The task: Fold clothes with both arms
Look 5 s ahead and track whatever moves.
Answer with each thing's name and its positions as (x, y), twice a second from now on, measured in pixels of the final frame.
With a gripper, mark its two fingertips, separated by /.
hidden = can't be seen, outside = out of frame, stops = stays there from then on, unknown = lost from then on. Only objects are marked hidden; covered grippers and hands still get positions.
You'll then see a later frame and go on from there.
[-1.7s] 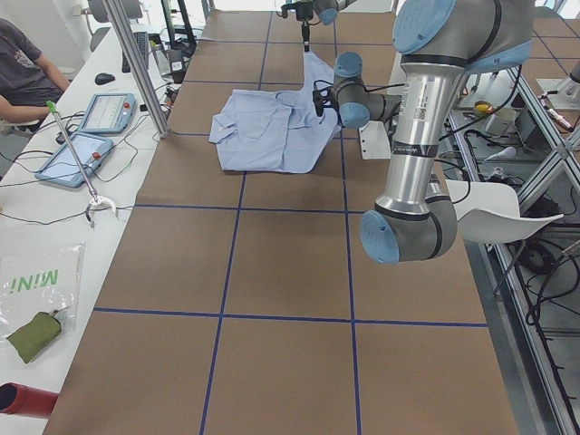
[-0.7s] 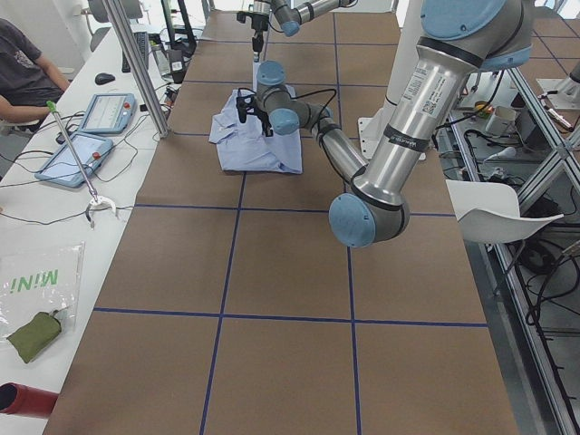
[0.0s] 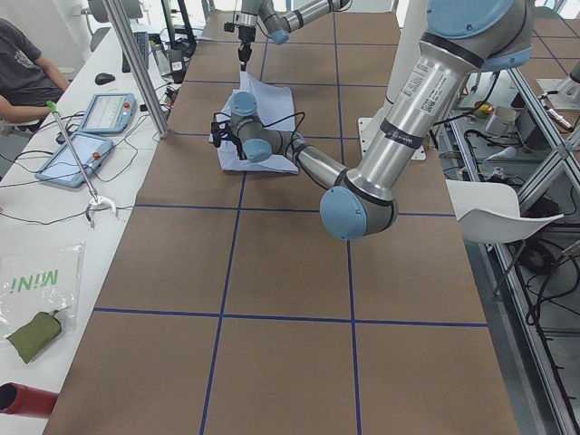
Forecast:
light blue shirt: (259, 128) (259, 129) (259, 129) (259, 130) (259, 131) (259, 131) (259, 131) (259, 131) (259, 131) (264, 129) (272, 125)
robot's left gripper: (240, 155)/(240, 155) (237, 156)/(237, 156) (235, 159)/(235, 159) (235, 164)/(234, 153) (236, 165)/(233, 145) stops
robot's right gripper: (243, 71)/(243, 71) (243, 73)/(243, 73) (243, 77)/(243, 77) (242, 78)/(245, 77) (253, 84)/(258, 81) (269, 87)/(273, 84) (276, 90)/(280, 87) (280, 93)/(283, 89) (286, 94)/(287, 93) (289, 92)/(289, 92) (307, 89)/(307, 89)

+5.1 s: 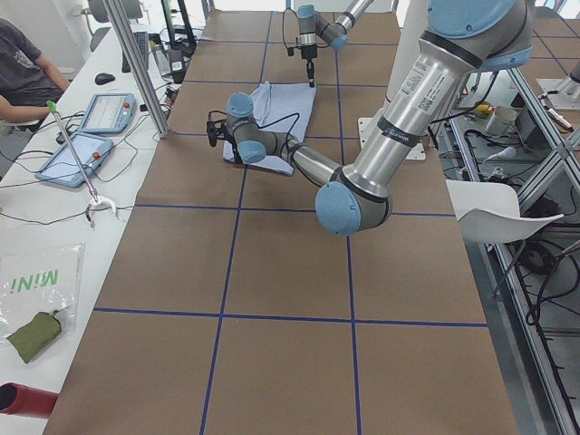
light blue shirt: (273, 125) (293, 118) (312, 111) (318, 111) (319, 112) (319, 112) (319, 113) (318, 113) (317, 114) (313, 115) (309, 117)
robot's left gripper: (237, 162)/(234, 141) (237, 161)/(234, 141) (237, 161)/(234, 140) (240, 158)/(237, 138) (264, 150)/(260, 130) (293, 150)/(285, 132) (307, 157)/(298, 142) (307, 162)/(298, 148) (305, 160)/(300, 152) (302, 156)/(302, 156) (290, 155)/(290, 155)
robot's right gripper: (309, 89)/(309, 89) (338, 79)/(338, 79) (364, 81)/(364, 81) (365, 82)/(364, 82) (336, 69)/(333, 71) (315, 57)/(314, 59) (312, 56)/(312, 58) stops

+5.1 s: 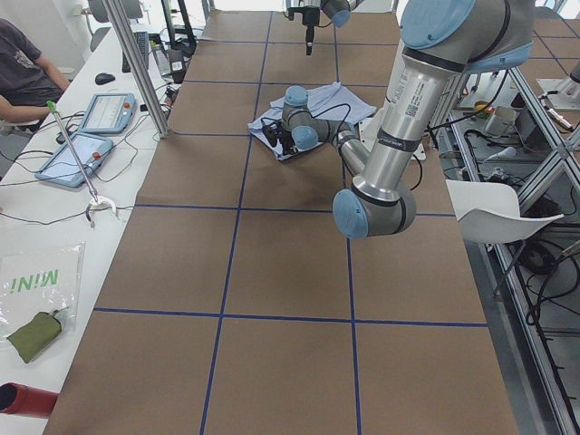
light blue shirt: (309, 117) (296, 122) (282, 126) (274, 129) (269, 132) stops
robot's left gripper: (288, 155)/(288, 154) (252, 149)/(252, 149) (222, 144)/(222, 144) (210, 138)/(210, 138) (212, 146)/(210, 134) (230, 161)/(227, 141) (258, 161)/(255, 139) (276, 158)/(273, 135) (279, 158)/(276, 136) (282, 159)/(279, 137) (284, 159)/(281, 138)
robot's right gripper: (309, 54)/(308, 56) (306, 52)/(306, 54) (304, 51)/(305, 53) (302, 51)/(303, 53) (298, 54)/(298, 55) (290, 64)/(291, 63) (284, 86)/(285, 79) (273, 110)/(273, 99) (266, 125)/(265, 111) (268, 126)/(266, 111) (270, 127)/(268, 112)

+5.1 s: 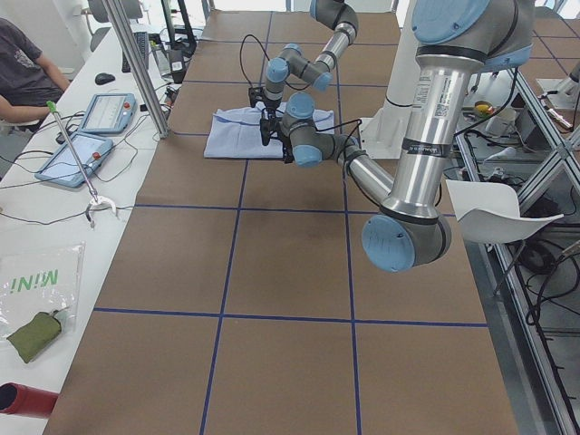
robot's left gripper: (284, 159)/(281, 138) (285, 159)/(282, 138) (288, 158)/(285, 136) (294, 152)/(290, 131) (294, 148)/(291, 126) (308, 149)/(304, 128) (330, 151)/(324, 133) (332, 153)/(325, 138) (331, 157)/(325, 143) stops
robot's right gripper: (270, 127)/(268, 112) (272, 126)/(269, 110) (271, 118)/(268, 103) (274, 99)/(269, 83) (277, 90)/(272, 75) (286, 84)/(282, 71) (299, 80)/(296, 69) (308, 83)/(305, 73) stops

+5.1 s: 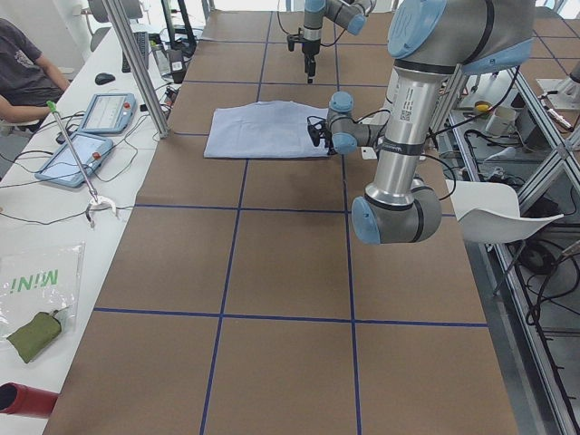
robot's left gripper: (330, 155)/(326, 147) (328, 149)/(328, 149) (328, 148)/(328, 148) (328, 146)/(328, 145) stops
robot's right gripper: (310, 84)/(307, 74) (311, 86)/(310, 76) (319, 96)/(320, 87) (327, 107)/(332, 98) (328, 112)/(336, 103) (327, 117)/(335, 108) (326, 119)/(334, 109) (326, 119)/(334, 110) (328, 118)/(331, 115) (329, 117)/(330, 116) (330, 114)/(330, 113)

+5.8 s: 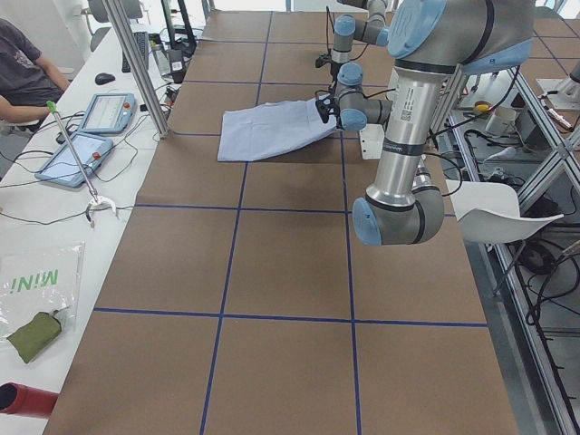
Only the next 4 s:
light blue shirt: (277, 129) (293, 129) (314, 130) (313, 131) (313, 132) (310, 133) (306, 133) (302, 133) (297, 133)
robot's left gripper: (339, 126)/(339, 126) (353, 120)/(353, 120) (370, 111)/(369, 111) (377, 111)/(377, 111) (362, 111)/(362, 111) (334, 116)/(334, 115) (316, 125)/(316, 124) (300, 137)/(299, 137) (293, 142)/(293, 142)
robot's right gripper: (336, 102)/(336, 101) (347, 93)/(348, 92) (364, 85)/(364, 84) (362, 80)/(363, 79) (348, 84)/(349, 83) (329, 85)/(329, 84) (310, 91)/(311, 91) (297, 98)/(298, 98) (287, 103)/(288, 102)

